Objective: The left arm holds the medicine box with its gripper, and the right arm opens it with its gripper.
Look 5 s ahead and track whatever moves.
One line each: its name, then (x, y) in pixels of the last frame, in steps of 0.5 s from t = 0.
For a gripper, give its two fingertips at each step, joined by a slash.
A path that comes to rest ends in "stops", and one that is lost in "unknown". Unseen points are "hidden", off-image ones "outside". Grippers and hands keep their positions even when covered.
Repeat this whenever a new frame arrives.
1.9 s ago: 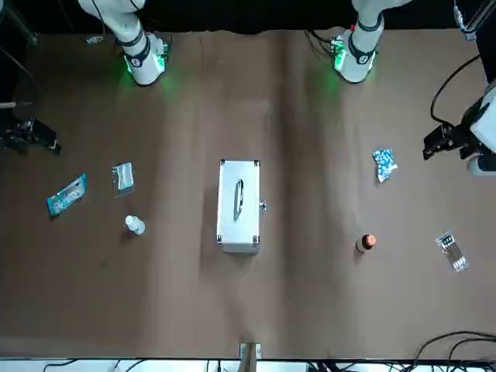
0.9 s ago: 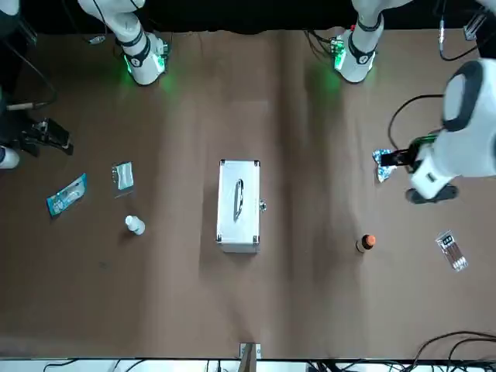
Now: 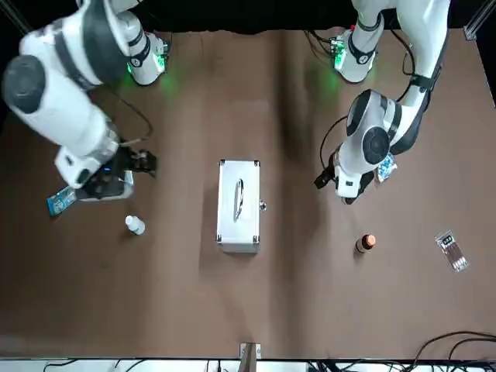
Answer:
left gripper: (153, 176)/(156, 170) (209, 186)/(212, 180) (230, 187)/(237, 181) (243, 187)/(253, 181) (242, 189)/(253, 184) (239, 193)/(251, 189) (236, 195)/(248, 192) (235, 195)/(246, 194) (235, 195)/(246, 194) stops
right gripper: (319, 188)/(315, 182) (310, 203)/(306, 195) (297, 209)/(294, 199) (282, 213)/(282, 200) (270, 211)/(270, 200) (263, 210)/(263, 201) stops

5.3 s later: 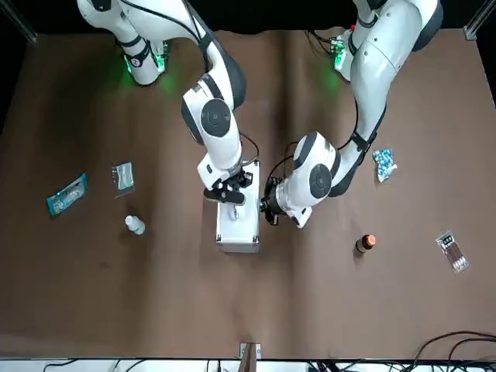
silver medicine box: (239, 205) (238, 205) (237, 205) (235, 203) (233, 203) (232, 202) (232, 202) (230, 201) stops
left gripper: (239, 195)/(243, 195) (237, 196)/(241, 196) (233, 195)/(236, 195) (223, 194)/(226, 193) (210, 193)/(211, 191) (201, 194)/(202, 190) (203, 198)/(203, 194) (198, 201)/(198, 196) (192, 204)/(192, 197) (176, 205)/(176, 196) (149, 206)/(149, 199)
right gripper: (261, 208)/(261, 203) (261, 208)/(261, 203) (261, 208)/(261, 203) (261, 208)/(261, 203) (261, 208)/(261, 203) (261, 208)/(261, 203) (261, 208)/(261, 203) (261, 208)/(261, 203) (262, 210)/(262, 201) (273, 215)/(273, 204) (296, 222)/(294, 214)

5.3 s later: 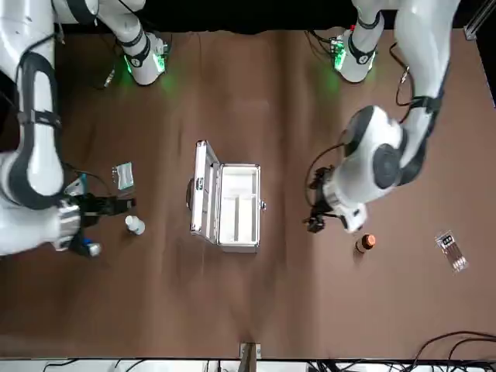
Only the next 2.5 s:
left gripper: (134, 206)/(135, 200) (82, 188)/(82, 181) (44, 153)/(47, 146) (49, 146)/(52, 139) (48, 142)/(51, 135) (47, 137)/(50, 130)
right gripper: (308, 226)/(305, 219) (360, 226)/(356, 219) (402, 214)/(397, 207) (419, 206)/(416, 199) (410, 193)/(407, 186) (401, 181)/(398, 174)

